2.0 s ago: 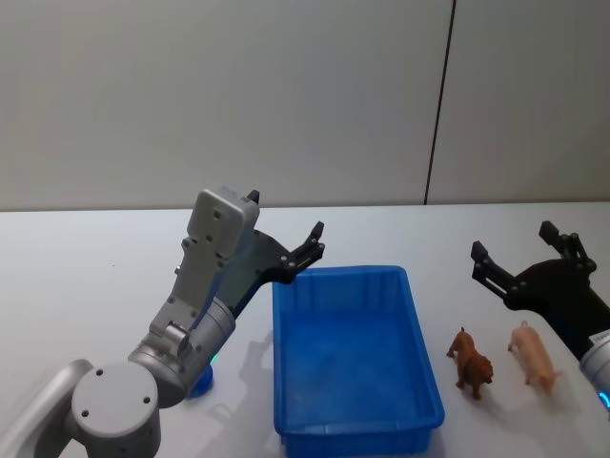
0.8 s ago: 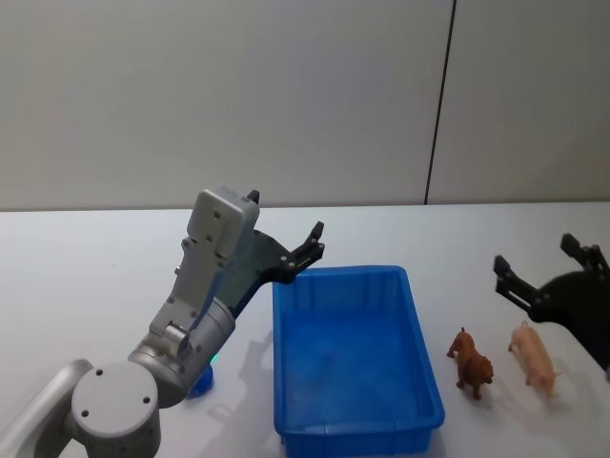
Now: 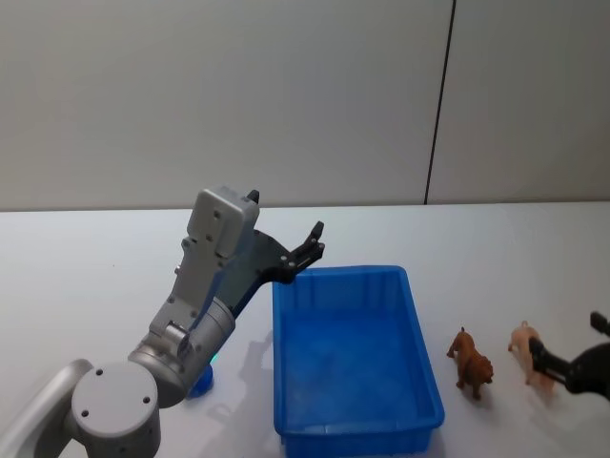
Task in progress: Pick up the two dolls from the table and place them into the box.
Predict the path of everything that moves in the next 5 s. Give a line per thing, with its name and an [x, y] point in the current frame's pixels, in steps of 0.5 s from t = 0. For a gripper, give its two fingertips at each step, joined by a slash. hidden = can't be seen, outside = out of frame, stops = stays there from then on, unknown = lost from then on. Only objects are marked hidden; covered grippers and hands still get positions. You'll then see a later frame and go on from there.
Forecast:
pink toy pig: [533, 357] [533, 357] [533, 357] [528, 354] [500, 325] [466, 290] [417, 279] [358, 336] [347, 349] stops
robot's right gripper: [533, 348]/[591, 324] [521, 375]/[575, 352] [511, 384]/[555, 364] [521, 380]/[540, 372] [520, 346]/[538, 338] [481, 298]/[499, 286] [415, 308]/[430, 294] [376, 335]/[407, 303] [405, 338]/[451, 298] [458, 359]/[509, 325] [470, 387]/[520, 356]

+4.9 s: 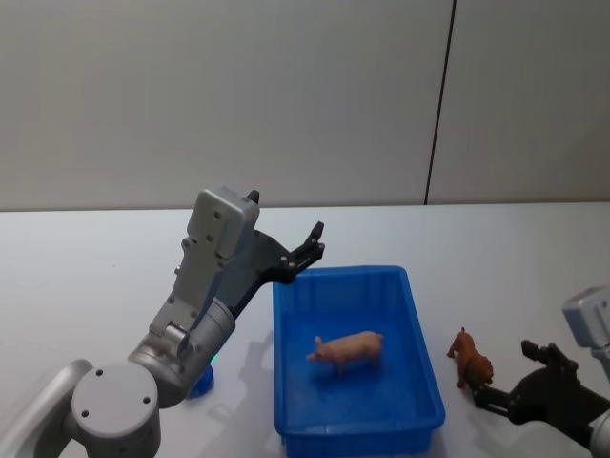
brown toy horse: [471, 363] [471, 363] [472, 356] [470, 343] [451, 304] [413, 279] [400, 321] [386, 364] [376, 398] stops
robot's left gripper: [256, 193]/[317, 224] [256, 193]/[317, 224] [256, 193]/[317, 224] [256, 193]/[317, 224] [256, 193]/[317, 224] [256, 193]/[317, 224] [256, 193]/[317, 224] [256, 193]/[317, 224] [256, 193]/[317, 224] [236, 208]/[297, 239] [182, 270]/[244, 296]
robot's right gripper: [472, 383]/[522, 351] [461, 390]/[509, 360] [467, 372]/[498, 356] [470, 361]/[490, 351] [455, 317]/[475, 305] [405, 289]/[425, 272] [364, 322]/[395, 290] [373, 328]/[418, 285] [429, 327]/[477, 288] [460, 328]/[509, 291] [469, 328]/[518, 292]

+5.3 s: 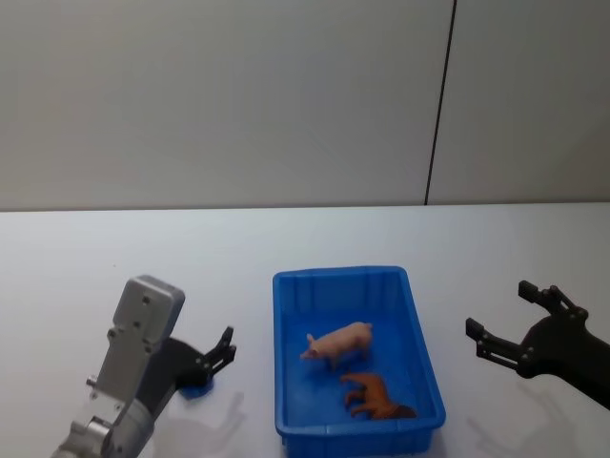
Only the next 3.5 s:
blue egg-shaped toy: [194, 375] [194, 375] [194, 375] [194, 374] [197, 360] [224, 320] [276, 304] [303, 333]
robot's left gripper: [164, 305]/[226, 329] [162, 340]/[220, 362] [165, 350]/[220, 369] [177, 356]/[217, 370] [184, 354]/[211, 365] [215, 301]/[238, 312] [276, 253]/[309, 271] [304, 227]/[359, 259]

